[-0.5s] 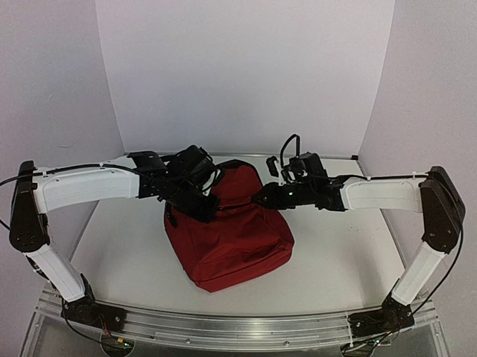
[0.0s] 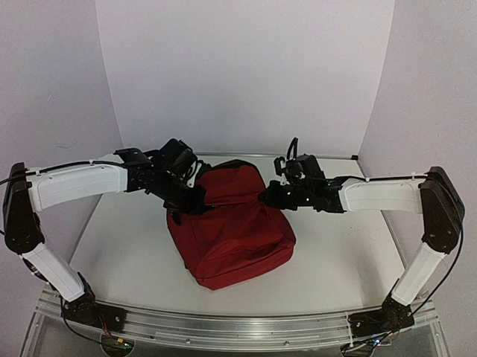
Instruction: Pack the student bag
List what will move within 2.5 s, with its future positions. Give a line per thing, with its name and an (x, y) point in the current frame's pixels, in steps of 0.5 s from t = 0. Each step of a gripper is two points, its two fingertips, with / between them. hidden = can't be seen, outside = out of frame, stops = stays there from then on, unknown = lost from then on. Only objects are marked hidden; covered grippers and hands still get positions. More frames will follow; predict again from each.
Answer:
red backpack: (230, 225) (241, 216) stops
left gripper: (206, 210)/(208, 208) (195, 216)/(196, 212) (181, 189)/(173, 175) (144, 179)/(133, 160) (114, 191)/(105, 171) (113, 202)/(106, 183)
right gripper: (259, 199)/(259, 196) (271, 195)/(271, 190) (292, 181)/(290, 173) (330, 169)/(328, 156) (359, 178)/(361, 158) (359, 200)/(364, 179)

